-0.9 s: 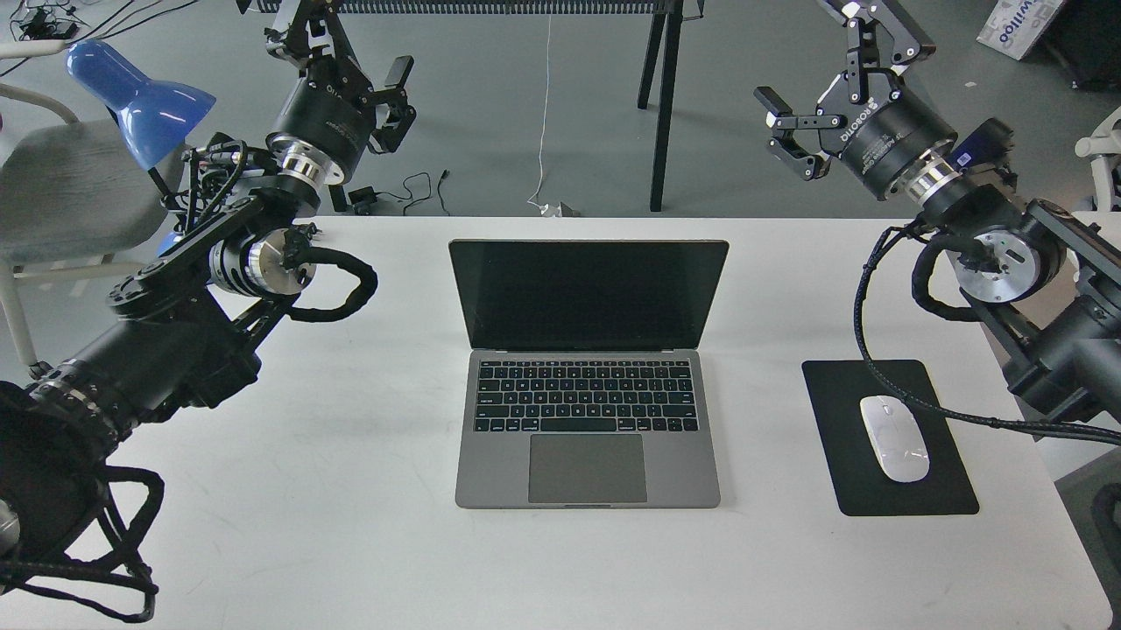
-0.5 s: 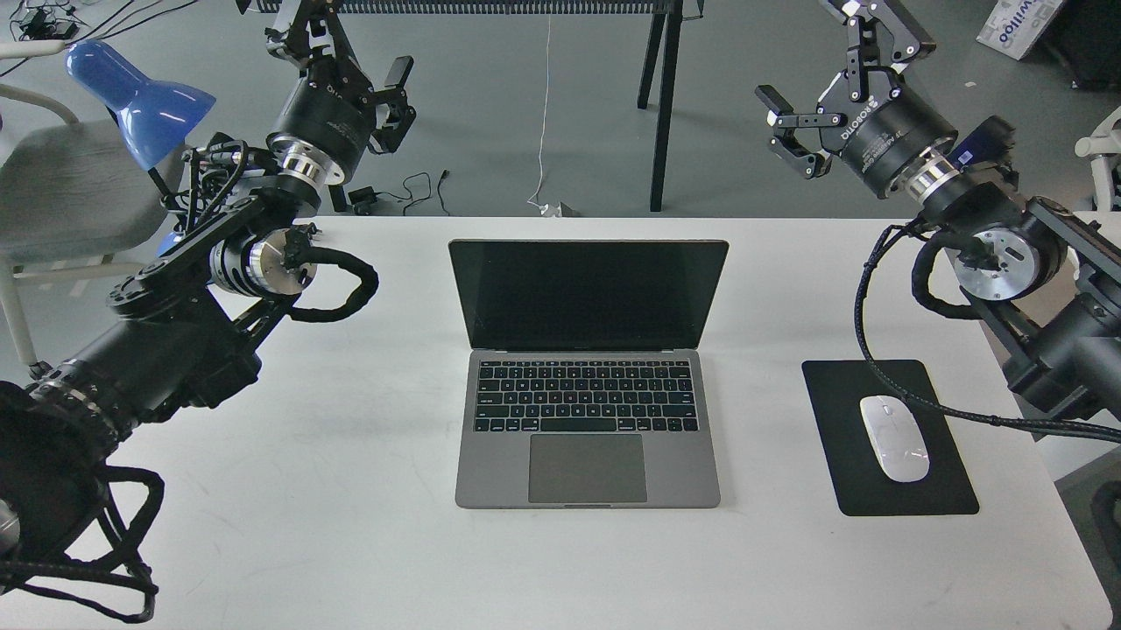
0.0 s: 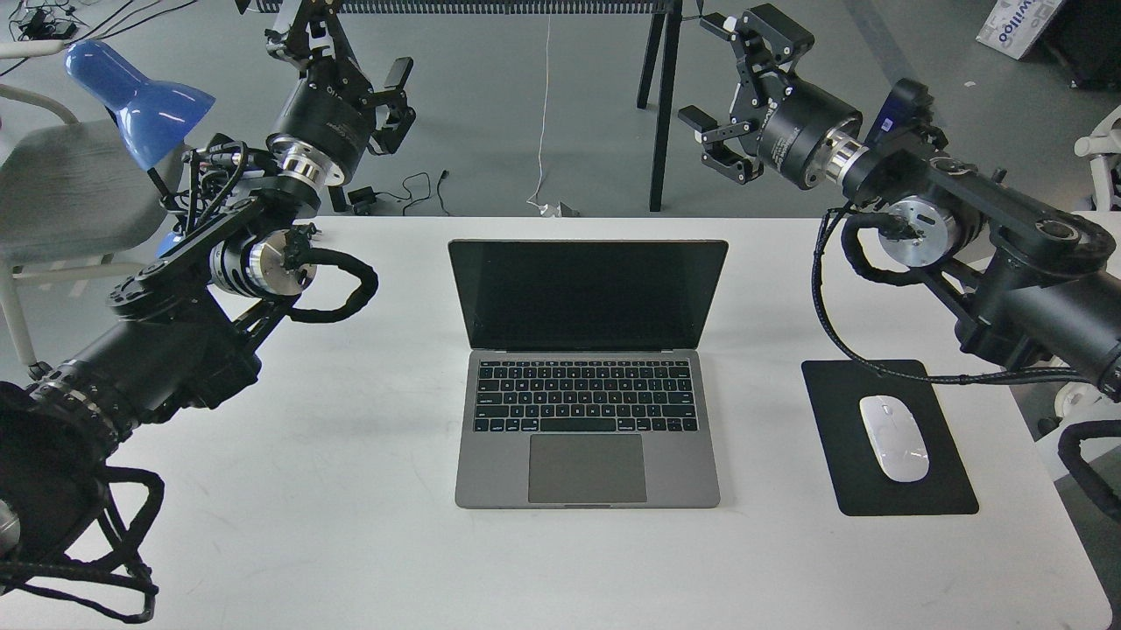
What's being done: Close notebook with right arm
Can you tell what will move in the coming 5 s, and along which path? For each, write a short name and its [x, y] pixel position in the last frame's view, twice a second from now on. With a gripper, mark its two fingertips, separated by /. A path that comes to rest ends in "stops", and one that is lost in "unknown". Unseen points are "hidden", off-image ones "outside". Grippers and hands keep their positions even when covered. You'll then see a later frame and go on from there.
gray laptop: [589, 373] [589, 373] [589, 376] [589, 393] [589, 417] [587, 427] stops
robot's right gripper: [705, 21]/[683, 107] [625, 114]/[646, 180] [604, 143]/[634, 203] [588, 201]/[623, 255] [583, 274]/[623, 324] [589, 363]/[633, 404] [592, 448]/[641, 482] [586, 437]/[635, 472] [631, 59]/[650, 132] outside/[764, 35] outside/[775, 78]

